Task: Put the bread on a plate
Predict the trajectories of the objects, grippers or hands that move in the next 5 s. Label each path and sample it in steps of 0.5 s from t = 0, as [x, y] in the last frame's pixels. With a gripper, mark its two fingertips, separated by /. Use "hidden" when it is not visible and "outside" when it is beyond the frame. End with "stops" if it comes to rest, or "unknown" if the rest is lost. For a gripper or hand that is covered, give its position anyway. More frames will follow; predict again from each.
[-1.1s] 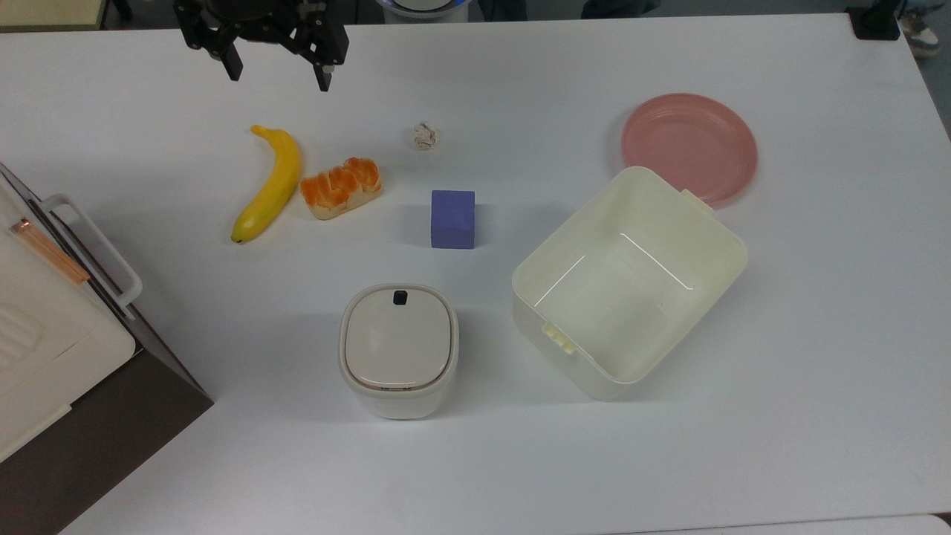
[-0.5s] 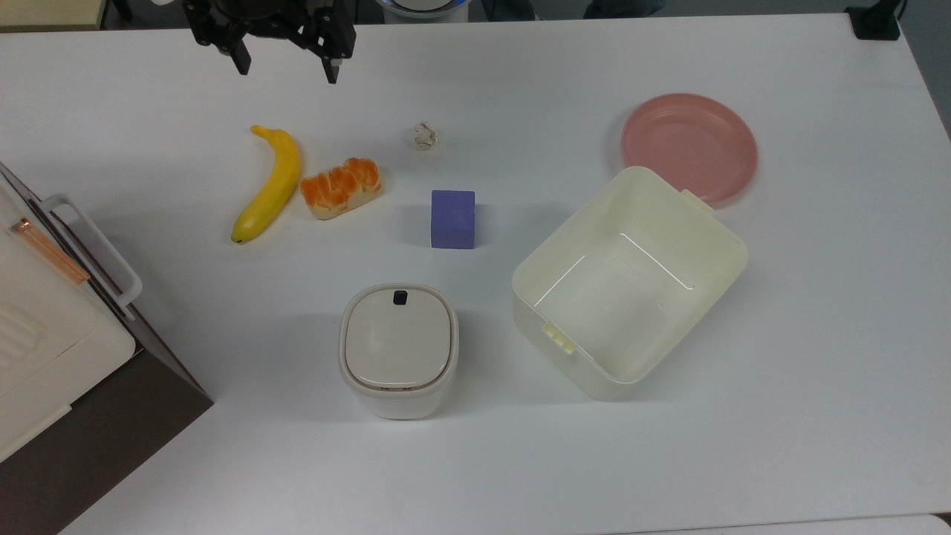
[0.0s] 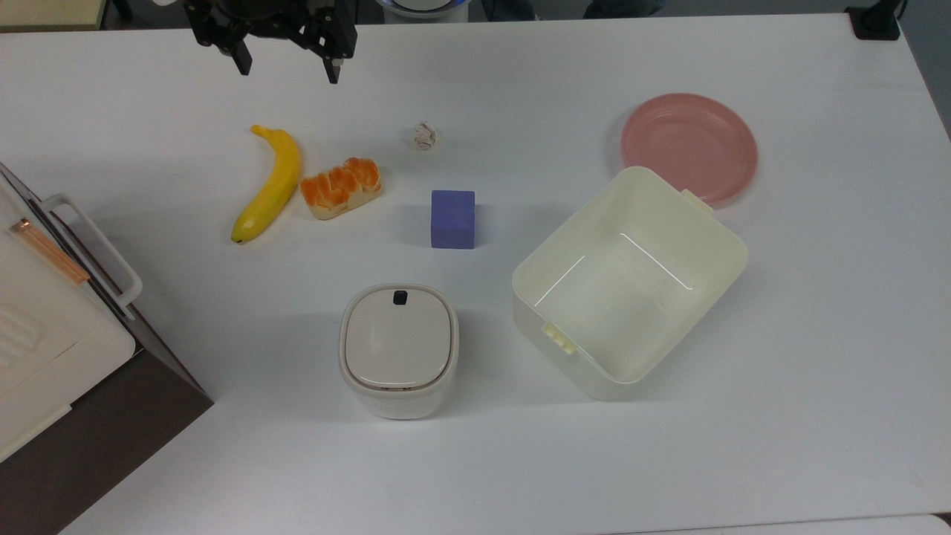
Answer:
orange-topped bread roll: [342, 189] [342, 189] [342, 189] [342, 189] [342, 189] [342, 189] [342, 189] [344, 188] [373, 156] [553, 119] [674, 104]
gripper: [252, 70]/[330, 76] [270, 78]/[348, 81] [312, 102]/[386, 102] [342, 125]/[413, 122] [330, 112]/[391, 135] [312, 168]/[359, 201] [315, 170]/[361, 202] [329, 186]/[365, 210] [360, 151]/[398, 169] [542, 111]/[590, 119] [652, 99]/[700, 104]

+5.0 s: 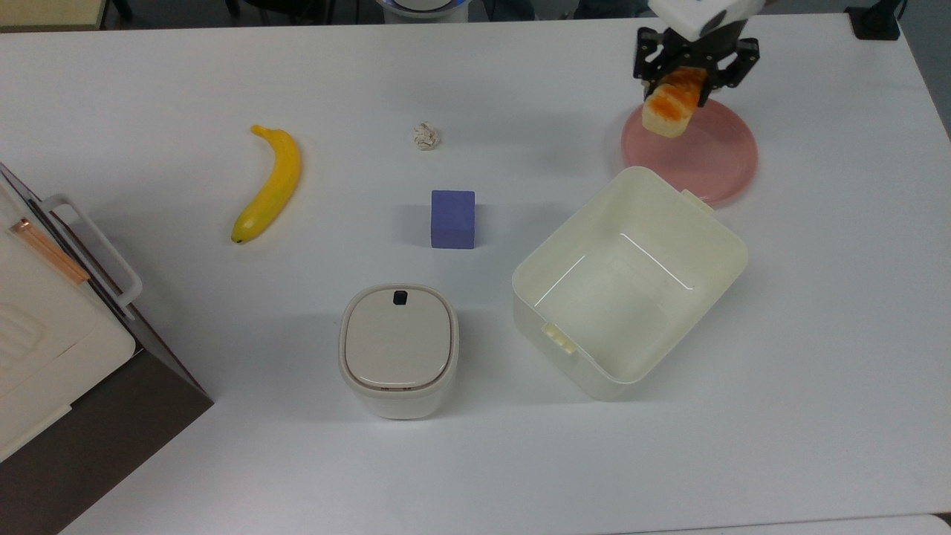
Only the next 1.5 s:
orange-topped bread roll: [675, 101] [665, 146] stops
gripper: [649, 98]/[697, 102] [652, 119]/[712, 127] [610, 85]/[678, 90] [393, 63]/[470, 57]

